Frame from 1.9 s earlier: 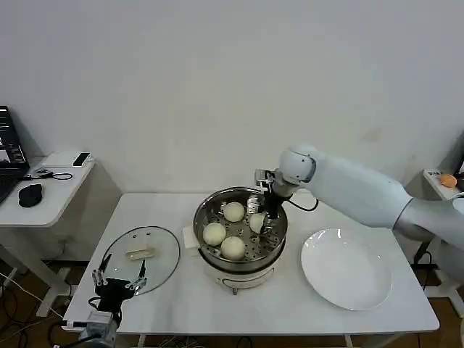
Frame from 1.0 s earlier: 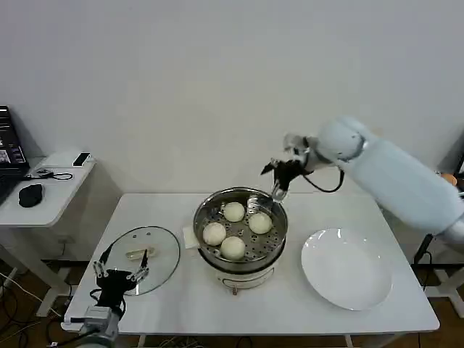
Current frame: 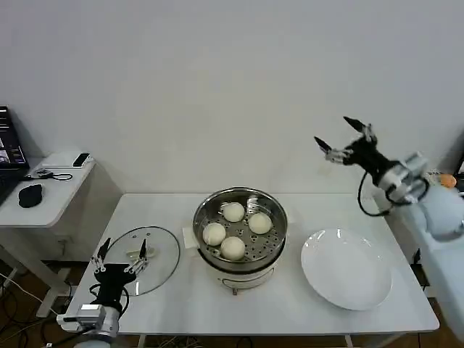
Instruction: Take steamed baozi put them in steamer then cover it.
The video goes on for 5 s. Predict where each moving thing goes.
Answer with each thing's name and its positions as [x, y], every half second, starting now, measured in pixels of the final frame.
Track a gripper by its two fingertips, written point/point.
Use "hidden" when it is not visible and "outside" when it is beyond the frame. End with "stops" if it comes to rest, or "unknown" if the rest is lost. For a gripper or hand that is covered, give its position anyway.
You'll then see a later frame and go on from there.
robot's left gripper: [113, 236]/[144, 237] [108, 239]/[139, 240] [103, 243]/[135, 246] [110, 244]/[134, 255] [120, 246]/[137, 258] [129, 245]/[141, 258] [135, 240]/[144, 254] [132, 235]/[141, 249] [136, 233]/[141, 240] [136, 242]/[136, 242] [136, 240]/[136, 240]
robot's right gripper: [317, 130]/[342, 113] [343, 188]/[370, 184] [348, 229]/[374, 229] [349, 235]/[375, 236] [347, 238]/[374, 239] [349, 240]/[377, 242] [350, 242]/[377, 244] [350, 242]/[376, 245] [347, 246]/[373, 248] stops

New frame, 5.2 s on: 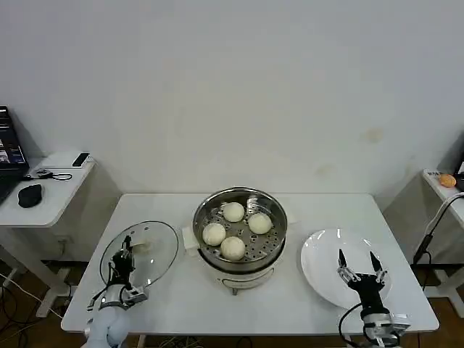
glass lid with cream handle: [139, 256] [130, 241] [144, 229] [161, 218] [189, 217] [213, 217] [226, 219] [238, 222] [240, 225] stops
robot's left gripper: [134, 238]/[134, 238] [127, 223]/[127, 223] [124, 193]/[124, 193] [156, 195]/[156, 195] [185, 197]/[185, 197] [209, 192]/[209, 192] [226, 194]/[226, 194] [235, 196]/[235, 196] [239, 200]/[239, 200] [239, 202]/[239, 202] [238, 193]/[240, 212]
robot's right gripper: [345, 247]/[371, 249] [345, 243]/[372, 246] [347, 242]/[373, 245] [351, 239]/[377, 242] stops

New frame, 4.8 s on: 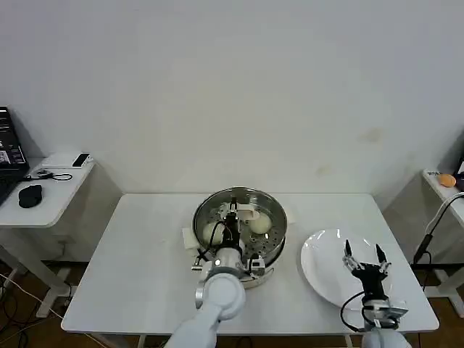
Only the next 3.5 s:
robot's left gripper: [238, 197]/[239, 207] [237, 192]/[240, 211] [232, 194]/[238, 213] [216, 192]/[226, 213] [164, 199]/[187, 216] [132, 236]/[160, 244] [123, 251]/[151, 256] [121, 256]/[149, 259]
robot's right gripper: [352, 238]/[378, 242] [351, 238]/[377, 242] [351, 239]/[377, 243] [351, 241]/[377, 244] [346, 239]/[373, 241] [333, 245]/[358, 245] stops

